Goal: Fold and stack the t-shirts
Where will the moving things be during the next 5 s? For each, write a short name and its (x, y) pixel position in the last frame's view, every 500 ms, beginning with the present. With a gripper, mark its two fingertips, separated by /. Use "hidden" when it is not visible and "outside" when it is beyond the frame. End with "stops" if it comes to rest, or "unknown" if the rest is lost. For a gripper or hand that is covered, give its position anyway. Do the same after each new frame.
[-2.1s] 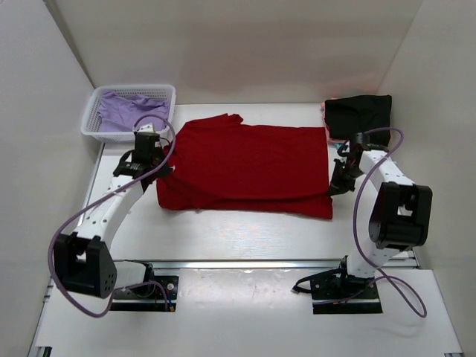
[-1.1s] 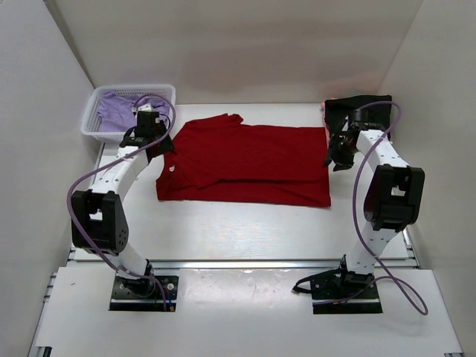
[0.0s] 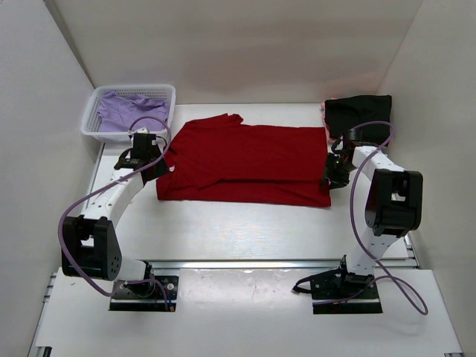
red t-shirt: (243, 162) (243, 162) (243, 162) (243, 162) (243, 162) (243, 162) (243, 162) (243, 162) (243, 162) (245, 164) (249, 175)
robot's left gripper: (155, 174)/(164, 170) (155, 174)/(164, 170) (155, 174)/(164, 170) (155, 174)/(164, 170) (155, 174)/(164, 170) (155, 174)/(164, 171) (155, 175)/(164, 171) (156, 175)/(164, 172) (168, 182)/(177, 180) (177, 185)/(180, 183) (179, 207)/(181, 206)
robot's right gripper: (321, 185)/(329, 187) (325, 186)/(326, 186) (326, 181)/(331, 183) (324, 185)/(326, 185) (325, 178)/(331, 180) (322, 184)/(328, 187) (325, 181)/(327, 182) (328, 174)/(333, 176) (312, 176)/(318, 177) (300, 194)/(307, 195) (302, 202)/(314, 204)

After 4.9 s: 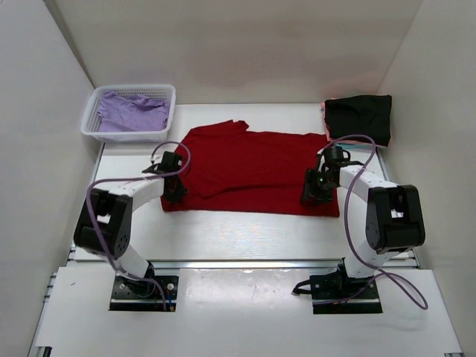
red t-shirt: (250, 171) (244, 190) (241, 198) stops
robot's left gripper: (180, 199)/(181, 198) (172, 232)/(173, 231) (162, 225)/(166, 222) (185, 157)/(190, 155) (188, 145)/(197, 144) (187, 148)/(198, 147) (189, 154)/(198, 153) (191, 154)/(191, 154) (189, 141)/(189, 141) stops
robot's right gripper: (302, 201)/(314, 203) (300, 216)/(313, 218) (295, 209)/(313, 211) (281, 205)/(286, 208) (283, 166)/(294, 172) (293, 153)/(303, 161) (297, 152)/(307, 160) (310, 150)/(321, 157) (316, 146)/(328, 152) (312, 144)/(323, 149) (311, 151)/(313, 151)

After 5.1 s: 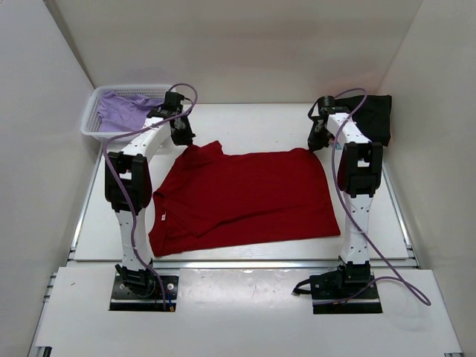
red t-shirt: (241, 198) (240, 197) (241, 204) (241, 209) (242, 212) (242, 213) (242, 213) (242, 213) (243, 213) (244, 212) (254, 202)
robot's left gripper: (191, 144)/(191, 144) (183, 145)/(183, 145) (178, 167)/(178, 167) (171, 178)/(171, 178) (169, 192)/(169, 192) (167, 198)/(167, 198) (162, 205)/(168, 203) (166, 204)/(170, 202) (178, 212)/(181, 212) (188, 217)/(189, 217) (203, 191)/(203, 191)
robot's right gripper: (312, 150)/(313, 151) (317, 149)/(318, 150) (324, 163)/(326, 163) (324, 171)/(326, 171) (324, 179)/(325, 179) (328, 184)/(329, 184) (330, 186)/(340, 189) (325, 180)/(332, 182) (317, 201)/(318, 201) (314, 193)/(317, 193) (314, 200)/(316, 201)

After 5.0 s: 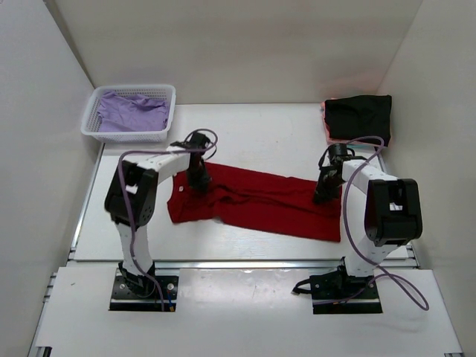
red t-shirt: (254, 202) (267, 182) (267, 181) (265, 181) (259, 185) (246, 185) (242, 184) stops
robot's left gripper: (203, 191)/(203, 191) (230, 143)/(230, 143) (230, 139)/(230, 139) (218, 125)/(219, 125) (223, 148)/(224, 148) (224, 143)/(225, 143) (223, 123)/(227, 122) (207, 143)/(213, 142) (200, 238)/(209, 236) (207, 249)/(216, 247) (203, 254)/(212, 253)
robot's right gripper: (314, 200)/(316, 201) (281, 213)/(283, 214) (259, 217)/(261, 217) (298, 207)/(302, 208) (277, 221)/(281, 221) (248, 223)/(251, 223) (245, 218)/(248, 218) (274, 191)/(293, 190) (283, 237)/(299, 238) (277, 251)/(288, 252) (270, 254)/(279, 254)

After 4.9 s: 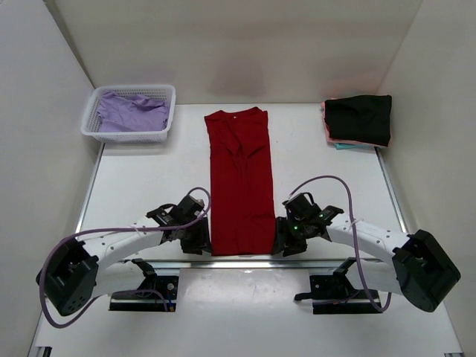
red t-shirt: (242, 183) (241, 183) (241, 184) (241, 177) (240, 167) (238, 159) (237, 155) stops
robot's left gripper: (202, 253)/(212, 251) (209, 248)/(216, 247) (212, 248)/(212, 248) (215, 228)/(215, 228) (211, 191)/(211, 191) (207, 166)/(207, 166) (208, 158)/(208, 158) (201, 143)/(207, 139) (201, 172)/(208, 168) (196, 194)/(207, 188) (201, 190)/(208, 187)
robot's right gripper: (272, 253)/(283, 254) (271, 252)/(277, 253) (275, 253)/(277, 253) (278, 242)/(279, 242) (271, 201)/(272, 201) (267, 176)/(269, 176) (263, 162)/(265, 162) (261, 149)/(271, 150) (266, 175)/(282, 177) (254, 192)/(268, 196) (254, 194)/(260, 196)

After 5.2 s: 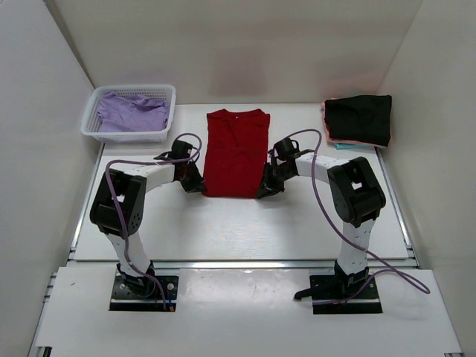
red t-shirt: (236, 155) (237, 177) (243, 195) (248, 196) (249, 183) (251, 176) (251, 176) (253, 173) (275, 153) (324, 118) (348, 117)
robot's left gripper: (205, 190)/(205, 190) (209, 217)/(209, 217) (210, 235)/(210, 235) (213, 210)/(213, 210) (214, 158)/(216, 156) (215, 140)/(219, 135) (230, 185)/(233, 182) (228, 187)/(231, 185) (222, 178)/(226, 175) (219, 190)/(222, 188) (217, 195)/(221, 193)
robot's right gripper: (256, 196)/(258, 197) (263, 218)/(265, 218) (277, 254)/(278, 255) (284, 221)/(285, 221) (274, 157)/(276, 158) (278, 142)/(295, 149) (274, 174)/(293, 181) (264, 178)/(266, 179) (285, 150)/(288, 150) (338, 107)/(341, 107) (366, 115)/(369, 115)

